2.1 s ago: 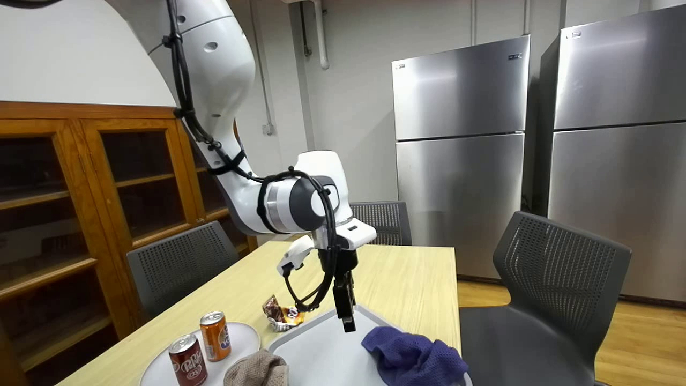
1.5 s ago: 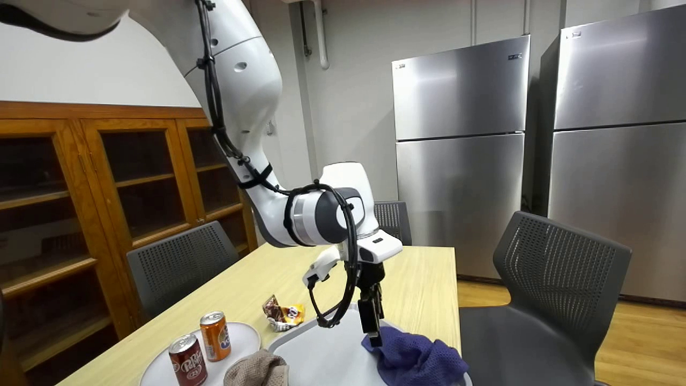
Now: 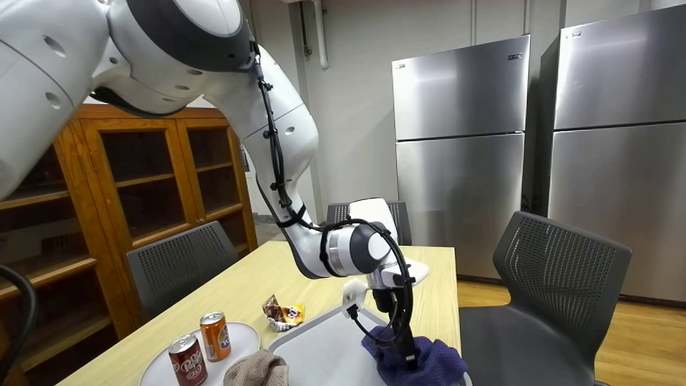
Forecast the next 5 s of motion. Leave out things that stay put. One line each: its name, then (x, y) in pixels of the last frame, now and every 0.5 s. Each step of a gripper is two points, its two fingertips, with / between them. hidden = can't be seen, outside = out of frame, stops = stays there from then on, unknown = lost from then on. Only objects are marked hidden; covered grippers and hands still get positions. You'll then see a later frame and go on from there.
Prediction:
dark blue cloth: (414, 359) (414, 359) (414, 359) (414, 359) (416, 360) (417, 360) (420, 359) (425, 354) (429, 342) (427, 327) (423, 311)
gripper: (415, 369)/(404, 346) (417, 371)/(405, 348) (417, 371)/(405, 348) (418, 372)/(406, 349) (418, 372)/(408, 356) (414, 367)/(412, 364) (414, 364)/(413, 362) (418, 347)/(416, 345) (420, 328)/(418, 326) (420, 306)/(419, 304) (412, 289)/(411, 287)

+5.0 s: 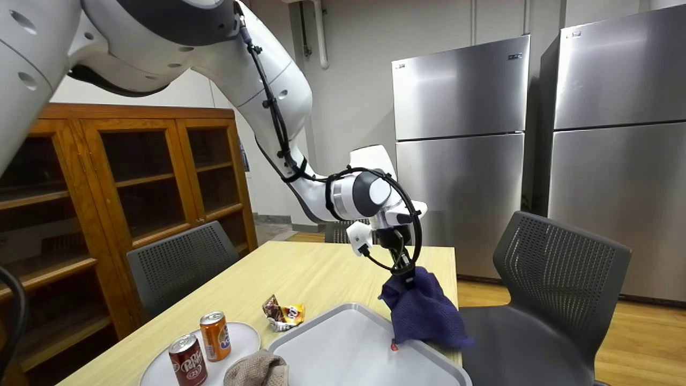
dark blue cloth: (423, 311) (418, 301) (424, 298) (427, 301) (422, 301) (412, 298) (407, 302) stops
gripper: (412, 289)/(411, 287) (408, 279)/(407, 277) (419, 276)/(417, 274) (420, 282)/(418, 280) (412, 285)/(411, 283) (397, 283)/(395, 281) (393, 290)/(392, 288) (399, 297)/(393, 289) (405, 294)/(393, 279) (405, 287)/(392, 272) (395, 287)/(380, 271)

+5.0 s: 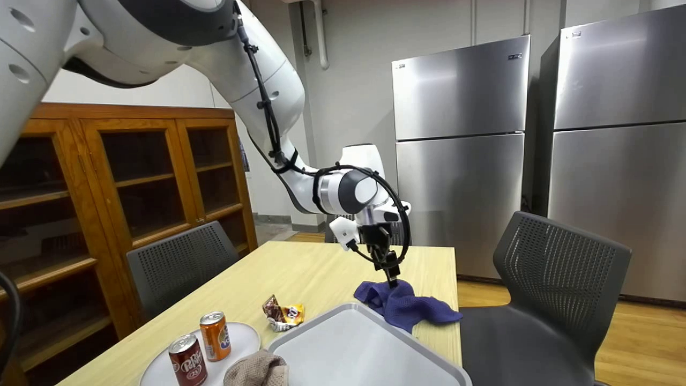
gripper: (395, 287)/(380, 271) (377, 290)/(361, 274) (358, 294)/(339, 277) (354, 296)/(334, 279) (354, 296)/(334, 279) (345, 294)/(324, 278) (320, 290)/(298, 275) (287, 289)/(264, 277) (260, 290)/(236, 279) (241, 290)/(216, 281) (229, 296)/(202, 288)

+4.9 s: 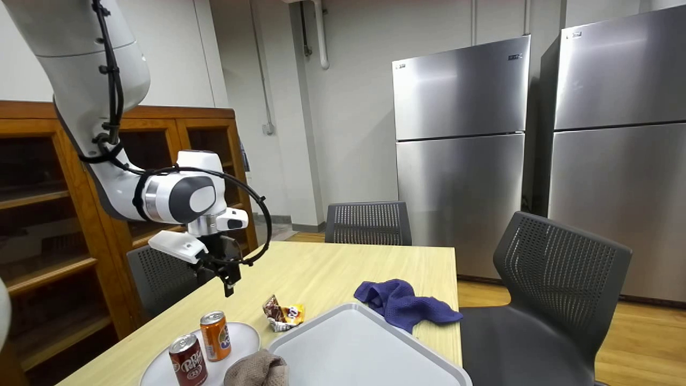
orange soda can: (215, 337) (215, 337) (215, 337) (215, 337) (215, 337) (215, 337) (215, 337) (216, 335) (216, 333) (233, 319) (252, 303)
gripper: (230, 293)/(204, 285) (230, 308)/(201, 303) (230, 315)/(199, 312) (230, 319)/(199, 316) (229, 322)/(197, 320) (229, 325)/(198, 323) (231, 325)/(200, 323) (227, 327)/(207, 325) (227, 324)/(207, 322) (235, 310)/(216, 307) (261, 298)/(243, 293)

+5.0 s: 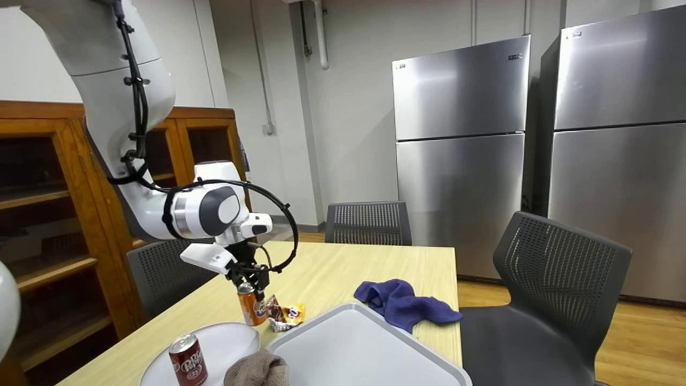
orange soda can: (252, 303) (279, 301) (299, 303) (320, 307) (337, 310) (344, 313) (347, 316) (351, 320) stops
gripper: (261, 298)/(243, 293) (287, 296)/(272, 290) (305, 299)/(292, 292) (326, 303)/(315, 294) (343, 307)/(333, 297) (353, 312)/(342, 302) (358, 315)/(346, 305) (359, 315)/(345, 304) (360, 289)/(341, 276) (335, 278)/(314, 266) (313, 278)/(292, 266)

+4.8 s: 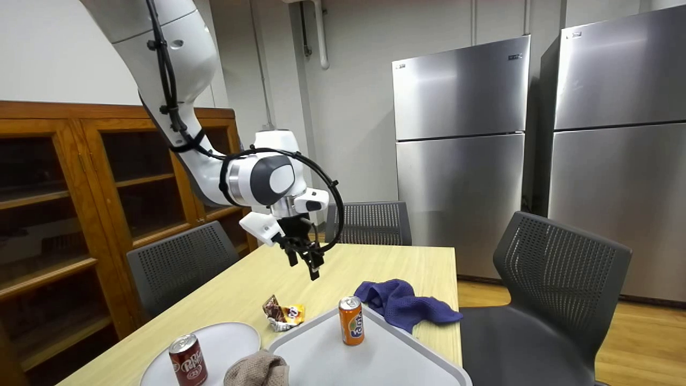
gripper: (316, 277)/(295, 266) (313, 278)/(292, 266) (313, 276)/(291, 265) (295, 264)/(271, 255) (265, 262)/(237, 256) (239, 273)/(207, 268) (218, 289)/(183, 285) (204, 302)/(167, 299) (199, 307)/(161, 305) (199, 318)/(161, 316) (200, 324)/(161, 324)

